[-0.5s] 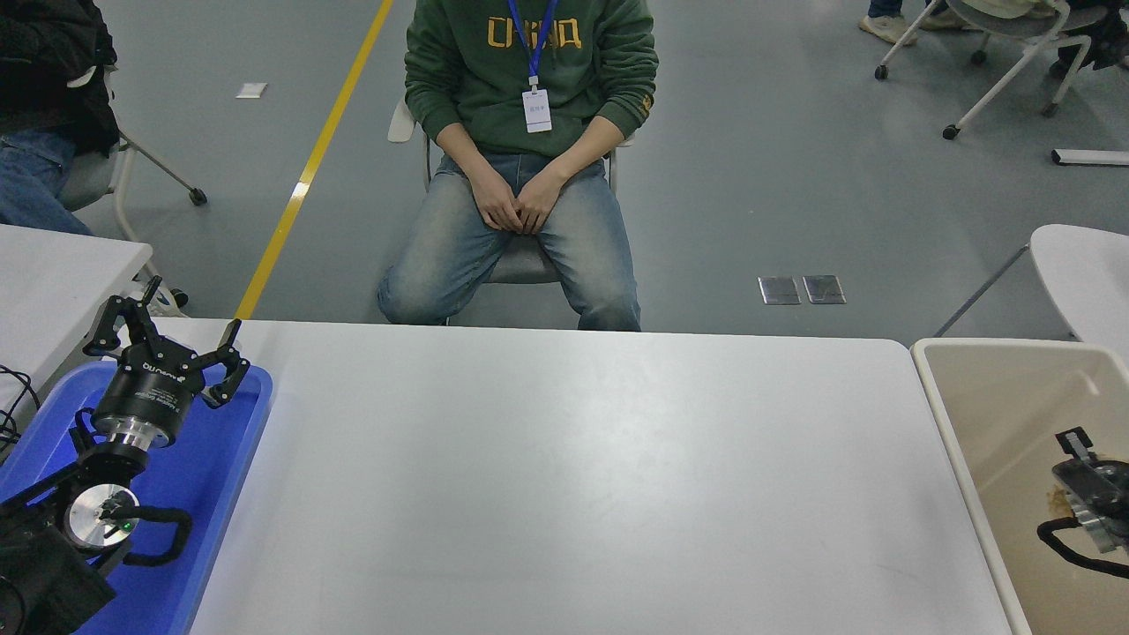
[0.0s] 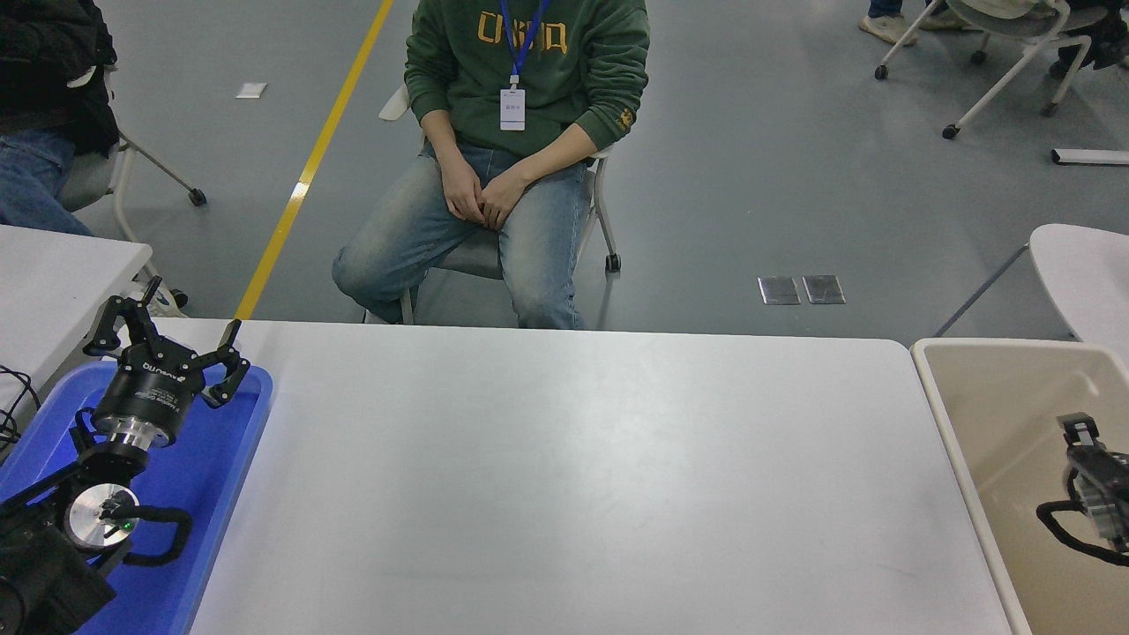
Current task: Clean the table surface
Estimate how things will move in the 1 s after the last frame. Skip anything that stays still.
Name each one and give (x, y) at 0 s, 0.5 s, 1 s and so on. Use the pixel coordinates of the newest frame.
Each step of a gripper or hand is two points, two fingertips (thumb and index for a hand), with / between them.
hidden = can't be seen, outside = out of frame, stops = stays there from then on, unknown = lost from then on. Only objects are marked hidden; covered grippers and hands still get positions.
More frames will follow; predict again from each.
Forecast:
left hand: (480, 196)/(482, 220) (478, 191)/(478, 214) (525, 183)/(525, 206)
right hand: (482, 199)/(487, 222) (478, 194)/(483, 217) (525, 186)/(527, 210)
robot's right gripper: (1078, 435)/(1107, 506) (1014, 332)/(1002, 401) (895, 263)/(850, 321)

